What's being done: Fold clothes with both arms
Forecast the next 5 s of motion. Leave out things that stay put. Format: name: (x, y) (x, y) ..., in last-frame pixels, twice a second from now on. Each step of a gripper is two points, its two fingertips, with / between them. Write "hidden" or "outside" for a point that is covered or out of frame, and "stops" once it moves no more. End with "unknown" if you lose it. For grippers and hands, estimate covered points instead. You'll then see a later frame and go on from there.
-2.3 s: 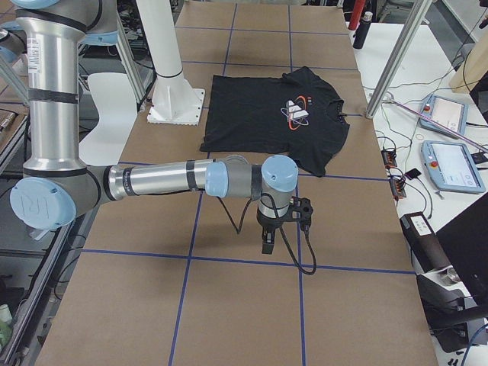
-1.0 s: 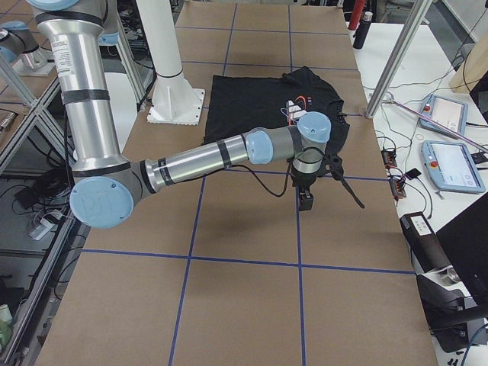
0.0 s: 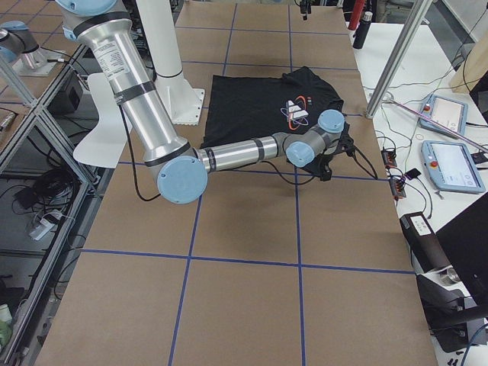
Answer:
robot's left gripper: (309, 13)/(304, 19) (311, 21)/(308, 26) stops
robot's right gripper: (315, 161)/(321, 179) (320, 162)/(328, 178) (319, 161)/(327, 175) (318, 165)/(326, 178) (321, 170)/(323, 174) (322, 165)/(322, 166) (319, 146)/(319, 146) (312, 121)/(312, 121) (321, 118)/(321, 118) (324, 119)/(324, 119) (323, 112)/(325, 120)

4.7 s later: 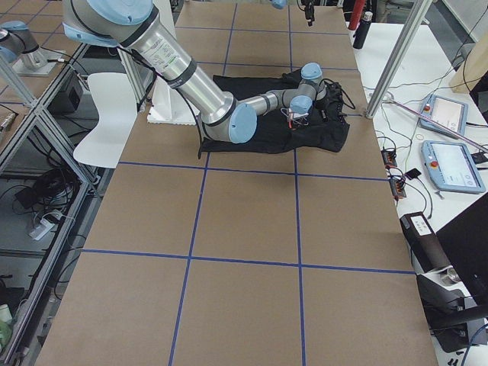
robot's left gripper: (312, 22)/(310, 26) (315, 25)/(312, 30) (315, 45)/(313, 51) (309, 59)/(307, 64) (307, 65)/(306, 69) (307, 66)/(306, 69) (307, 67)/(306, 69) (307, 67)/(306, 69) (307, 68)/(307, 68) (308, 66)/(308, 66) (304, 71)/(304, 71)
robot's right gripper: (324, 118)/(325, 120) (319, 105)/(322, 118) (312, 97)/(315, 113) (311, 94)/(313, 110) (311, 94)/(313, 111) (306, 96)/(308, 112) (306, 94)/(307, 111) (306, 95)/(308, 112) stops

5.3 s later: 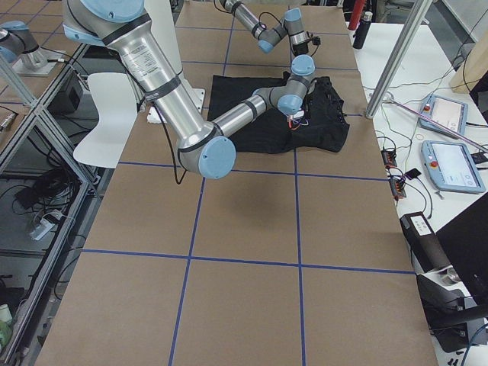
robot's left gripper: (307, 79)/(307, 79) (319, 90)/(319, 90) (320, 91)/(320, 91) (317, 89)/(321, 90) (301, 77)/(306, 77) (280, 59)/(284, 58) (272, 49)/(275, 47) stops
robot's right gripper: (306, 100)/(307, 117) (306, 101)/(308, 118) (307, 103)/(308, 120) (307, 103)/(308, 120) (300, 106)/(300, 124) (276, 116)/(273, 134) (240, 122)/(235, 139) (215, 134)/(210, 150) (205, 136)/(200, 153) stops

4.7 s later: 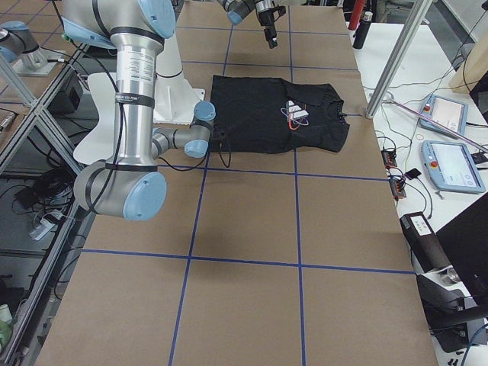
robot's left gripper: (272, 49)/(275, 47) (272, 49)/(275, 47) (272, 49)/(275, 48) (272, 49)/(275, 48) (272, 49)/(275, 48) (272, 49)/(275, 48) (272, 49)/(275, 48) (266, 50)/(269, 49) (243, 57)/(246, 56) (224, 68)/(228, 68) (217, 72)/(221, 73)
robot's right gripper: (203, 137)/(199, 152) (203, 139)/(199, 152) (203, 140)/(200, 152) (202, 143)/(200, 150) (201, 144)/(200, 147) (201, 145)/(200, 147) (202, 144)/(201, 145) (203, 143)/(203, 144) (206, 137)/(206, 138) (206, 130)/(206, 131) (207, 129)/(207, 130)

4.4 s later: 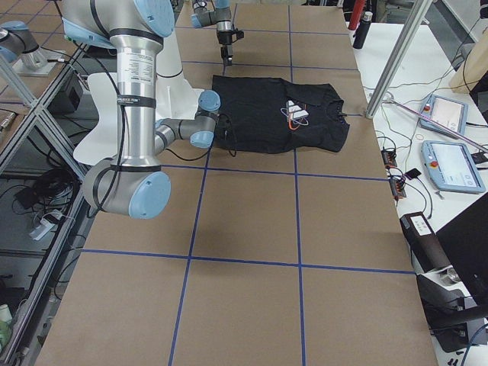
robot's left gripper: (226, 67)/(230, 66) (218, 72)/(221, 72) (216, 75)/(219, 76) stops

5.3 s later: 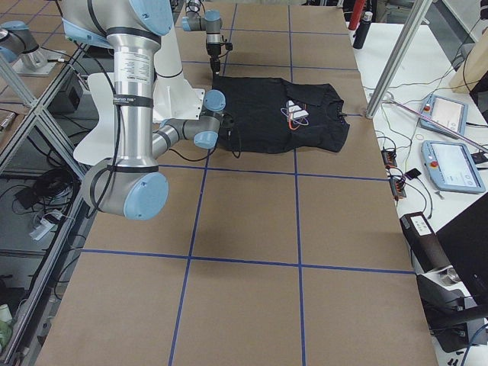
black printed t-shirt: (275, 116) (275, 116) (275, 116) (275, 115) (275, 114) (269, 111) (262, 110) (255, 109) (263, 107) (271, 106) (274, 107)
robot's left gripper: (215, 78)/(217, 79) (215, 78)/(217, 79) (215, 79)/(217, 80) (215, 79)/(215, 79) (215, 75)/(215, 75) (208, 64)/(208, 64) (193, 57)/(193, 57) (201, 54)/(201, 54) (226, 45)/(226, 45) (251, 45)/(251, 45) (272, 55)/(272, 55)
robot's right gripper: (209, 129)/(208, 130) (209, 129)/(209, 130) (209, 129)/(209, 130) (209, 129)/(209, 130) (209, 130)/(209, 131) (202, 133)/(202, 134) (186, 129)/(186, 130) (191, 129)/(191, 130) (230, 120)/(230, 121) (260, 119)/(260, 120) (294, 119)/(294, 120)

